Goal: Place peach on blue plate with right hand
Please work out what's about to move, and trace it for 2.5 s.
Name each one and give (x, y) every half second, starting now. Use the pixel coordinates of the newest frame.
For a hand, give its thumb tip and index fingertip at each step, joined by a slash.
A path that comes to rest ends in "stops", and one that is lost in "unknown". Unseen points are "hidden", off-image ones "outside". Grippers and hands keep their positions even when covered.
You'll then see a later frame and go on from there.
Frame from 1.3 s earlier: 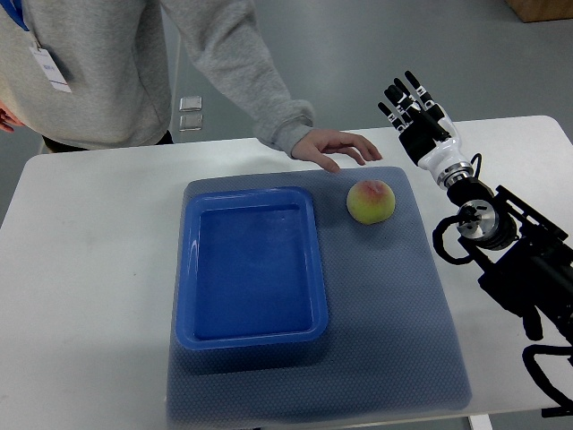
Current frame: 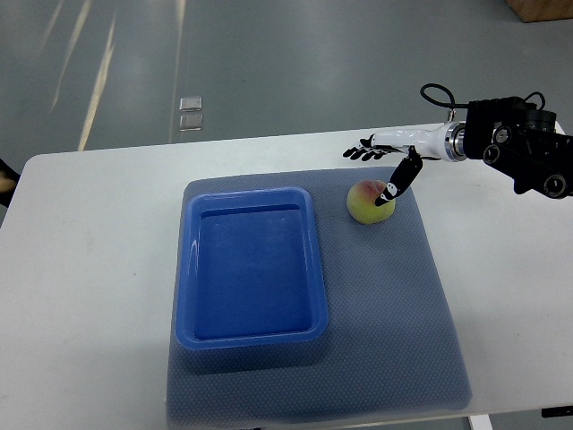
yellow-red peach: (371, 202) (371, 201) (348, 177) (292, 216) (255, 245) (250, 252)
black and white robot hand: (377, 203)/(344, 155) (376, 219)/(350, 181) (353, 194)/(328, 160) (298, 235)/(271, 199) (268, 260)/(235, 219) (270, 262)/(231, 212)

